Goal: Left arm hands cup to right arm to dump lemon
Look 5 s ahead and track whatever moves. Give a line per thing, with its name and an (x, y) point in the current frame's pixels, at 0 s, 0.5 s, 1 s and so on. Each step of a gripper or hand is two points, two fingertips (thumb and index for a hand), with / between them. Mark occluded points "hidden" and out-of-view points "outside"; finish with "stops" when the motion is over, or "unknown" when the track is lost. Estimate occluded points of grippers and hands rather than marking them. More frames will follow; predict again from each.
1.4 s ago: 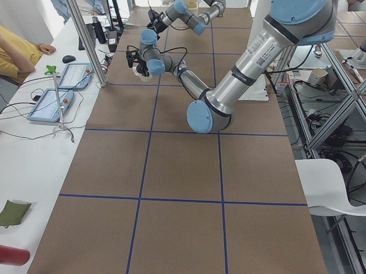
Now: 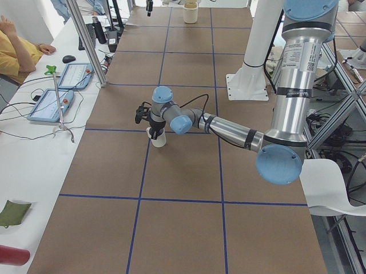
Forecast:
white cup: (157, 137) (159, 144) (160, 150) (162, 156) stops
human hand on the left: (1, 22)/(2, 15) (1, 23)/(2, 16) (1, 23)/(1, 17) (1, 24)/(1, 18) (1, 26)/(0, 22) (1, 28)/(0, 24) outside outside outside outside outside
robot's left gripper: (154, 138)/(155, 138) (156, 149)/(157, 149) (157, 154)/(158, 152) (154, 157)/(157, 148) (143, 171)/(152, 156) (146, 191)/(156, 172) stops
robot's right gripper: (149, 17)/(148, 11) (151, 8)/(150, 3) (155, 3)/outside (159, 5)/(158, 0) (161, 5)/(160, 0) (164, 7)/(163, 3) (169, 10)/(168, 5) (172, 9)/(170, 4) (174, 8)/(172, 3) (175, 5)/(174, 1) (177, 5)/(176, 1)

